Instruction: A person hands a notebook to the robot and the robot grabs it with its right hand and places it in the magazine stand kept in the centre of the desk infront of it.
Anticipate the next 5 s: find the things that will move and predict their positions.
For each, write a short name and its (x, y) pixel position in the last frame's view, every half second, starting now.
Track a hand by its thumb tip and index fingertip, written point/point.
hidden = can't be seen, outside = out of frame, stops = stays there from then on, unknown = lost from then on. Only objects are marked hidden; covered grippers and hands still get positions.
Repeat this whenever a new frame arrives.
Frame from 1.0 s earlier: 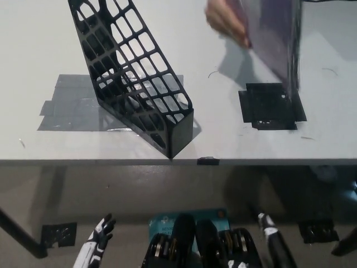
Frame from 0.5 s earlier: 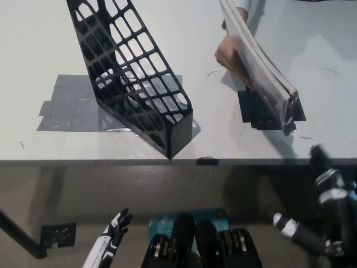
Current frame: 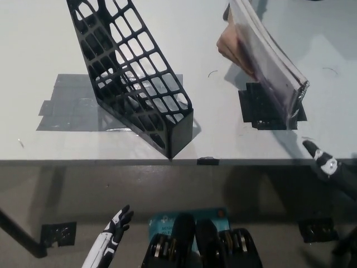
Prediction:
purple spiral notebook: (269, 59) (283, 53) (284, 55) (262, 55) (252, 49) (262, 27) (262, 8) (237, 6) (205, 18) (197, 22) (183, 28)
left robot hand: (127, 227)/(128, 205) (126, 227)/(127, 206) (123, 228)/(124, 207) (120, 226)/(120, 204) (119, 222)/(119, 199) (119, 218)/(119, 195) (119, 215)/(119, 193) stops
right robot hand: (304, 142)/(356, 95) (279, 111)/(346, 47) (249, 89)/(309, 19) (240, 71)/(286, 21) (240, 57)/(275, 31) (262, 25)/(292, 9) (276, 5)/(300, 0) (247, 0)/(273, 0) (203, 0)/(233, 0) (192, 1)/(221, 0) (175, 9)/(203, 0)
human hand: (255, 57)/(257, 80) (264, 51)/(264, 76) (264, 52)/(262, 76) (244, 53)/(237, 75) (239, 51)/(224, 69) outside outside outside outside outside outside

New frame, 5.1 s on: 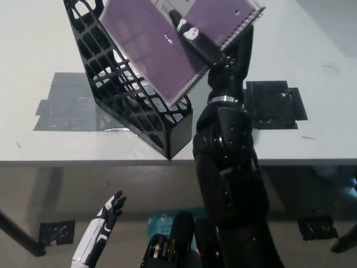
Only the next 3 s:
purple spiral notebook: (180, 29) (159, 44) (126, 70) (121, 70) stops
right robot hand: (171, 11)/(199, 0) (153, 22)/(185, 2) (138, 30)/(191, 0) (152, 15)/(214, 0) (235, 33)/(302, 12) (283, 128)/(329, 71) (254, 194)/(288, 132)

